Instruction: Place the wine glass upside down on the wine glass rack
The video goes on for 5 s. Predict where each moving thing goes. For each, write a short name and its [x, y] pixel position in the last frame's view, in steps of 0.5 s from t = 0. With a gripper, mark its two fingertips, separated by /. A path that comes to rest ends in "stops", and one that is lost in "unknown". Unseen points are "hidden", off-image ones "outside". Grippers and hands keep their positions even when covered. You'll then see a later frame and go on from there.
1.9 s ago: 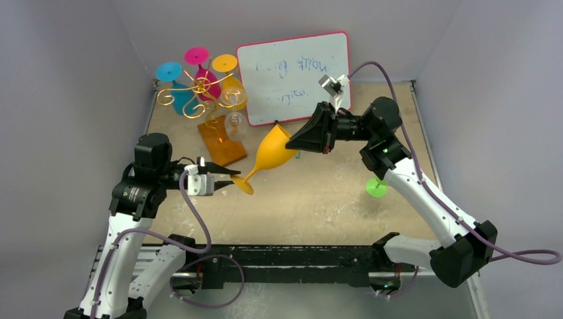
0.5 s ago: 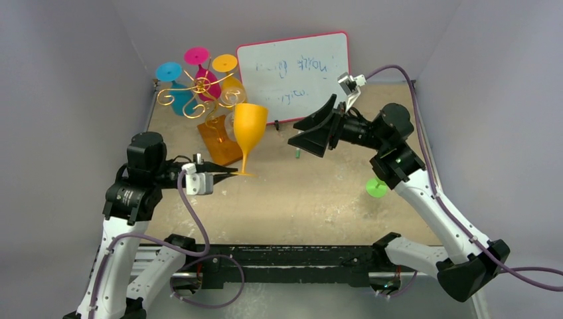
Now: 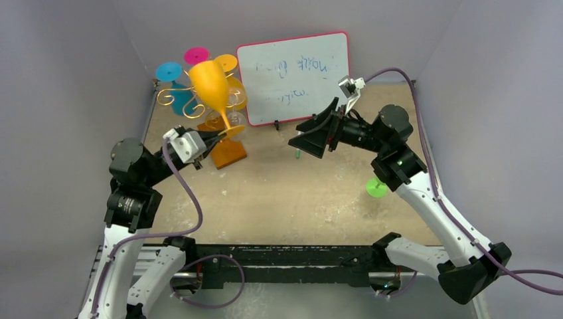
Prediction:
orange wine glass: [215, 93] [160, 84] [148, 104] [159, 116] [168, 118] [175, 117] [177, 111] [176, 109] [171, 108] [165, 110] [167, 112]
robot's left gripper: [225, 130]/[226, 132] [183, 95]/[185, 95] [155, 95]/[155, 94] [162, 107]/[162, 105] [168, 103]/[169, 101] [174, 96]/[174, 95] [177, 91]/[177, 89] [175, 88]/[175, 87] [165, 88]/[165, 86] [160, 90]/[160, 88] [162, 92]/[162, 91]
robot's right gripper: [289, 140]/[296, 127] [291, 142]/[299, 129] [292, 143]/[302, 130] [296, 144]/[306, 130] [296, 144]/[307, 130] [297, 144]/[308, 130] stops

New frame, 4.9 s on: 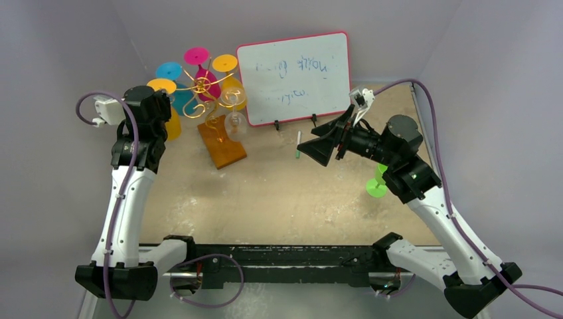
orange wine glass: [166, 112] [169, 113] [172, 117] [174, 118] stops
green wine glass: [383, 178] [383, 178] [383, 178] [383, 178] [383, 178] [383, 178] [383, 178] [383, 178] [383, 179] [379, 175] [367, 160]
robot's left gripper: [162, 92]/[162, 90] [164, 92]/[164, 91] [169, 97]/[168, 95] [169, 101]/[169, 98] [162, 110]/[163, 102] [140, 122]/[147, 102] [171, 117]/[190, 108] [184, 112]/[203, 109] [186, 112]/[205, 109] [188, 112]/[206, 109] [193, 108]/[211, 107]
robot's right gripper: [299, 145]/[311, 130] [299, 144]/[314, 131] [303, 137]/[321, 130] [311, 127]/[333, 129] [323, 130]/[348, 140] [341, 135]/[366, 149] [368, 143]/[382, 152] [379, 156]/[388, 163] [381, 160]/[385, 162] [384, 159]/[384, 159] [386, 150]/[387, 150]

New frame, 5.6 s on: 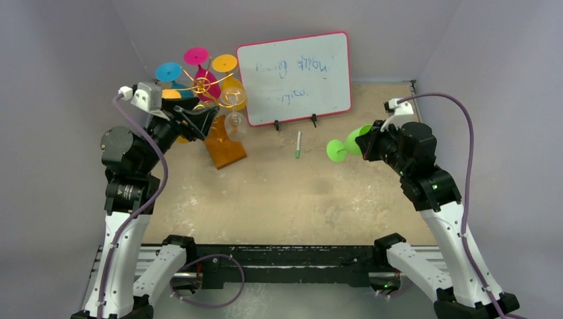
green wine glass: [353, 144] [317, 145] [295, 145] [272, 151] [268, 148] [270, 149] [267, 146] [253, 129] [236, 109] [178, 78] [143, 98]
robot's left gripper: [199, 97]/[217, 105] [215, 111]/[230, 132] [230, 142]/[236, 168] [232, 150]/[236, 175] [234, 157]/[236, 173] [236, 168]/[237, 171] [237, 172]/[237, 174] [237, 167]/[237, 169] [233, 153]/[233, 155] [198, 113]/[200, 114] [141, 106]/[142, 105]
robot's right gripper: [357, 137]/[358, 137] [328, 145]/[328, 145] [319, 143]/[319, 143] [292, 144]/[292, 144] [290, 141]/[290, 141] [289, 137]/[289, 137] [289, 134]/[289, 128] [293, 135]/[295, 117] [302, 139]/[308, 116] [301, 138]/[310, 119] [297, 136]/[306, 120]

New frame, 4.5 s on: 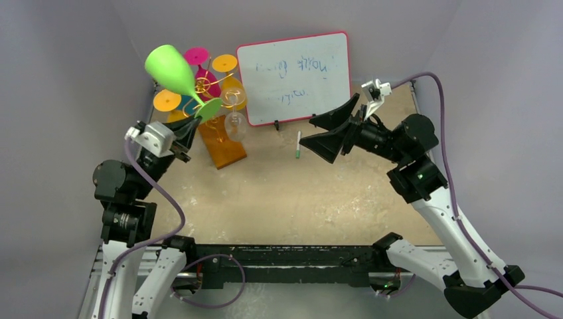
green wine glass: [179, 78] [143, 98] [133, 115] [159, 120] [185, 125] [205, 126] [208, 121] [207, 117] [206, 116] stops
robot's left gripper: [199, 113]/[200, 114] [142, 106]/[143, 105] [146, 118]/[147, 116] [174, 128]/[174, 127] [189, 124]/[190, 123] [202, 114]/[202, 113] [202, 107]/[202, 105] [201, 105]/[201, 104] [200, 104]/[200, 103] stops

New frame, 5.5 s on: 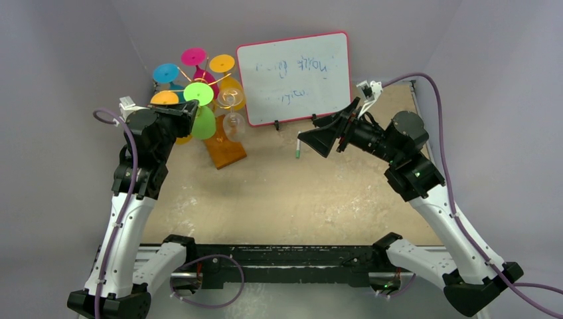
green wine glass: [201, 112] [196, 113] [194, 114] [193, 120] [195, 122] [200, 125] [204, 130] stops
robot's left gripper: [195, 102]/[195, 101] [192, 102]/[192, 101] [190, 106]/[191, 104] [190, 110]/[190, 109] [192, 112]/[193, 110] [198, 114]/[198, 113] [200, 116]/[200, 113] [198, 126]/[201, 117] [183, 139]/[192, 121] [180, 133]/[197, 122] [202, 145]/[219, 142]
robot's right gripper: [300, 133]/[313, 121] [300, 134]/[313, 121] [300, 134]/[314, 121] [301, 134]/[315, 121] [301, 134]/[315, 121] [301, 134]/[315, 121] [301, 133]/[315, 120] [303, 135]/[317, 122] [308, 140]/[325, 129] [325, 143]/[346, 135] [336, 151]/[357, 143]

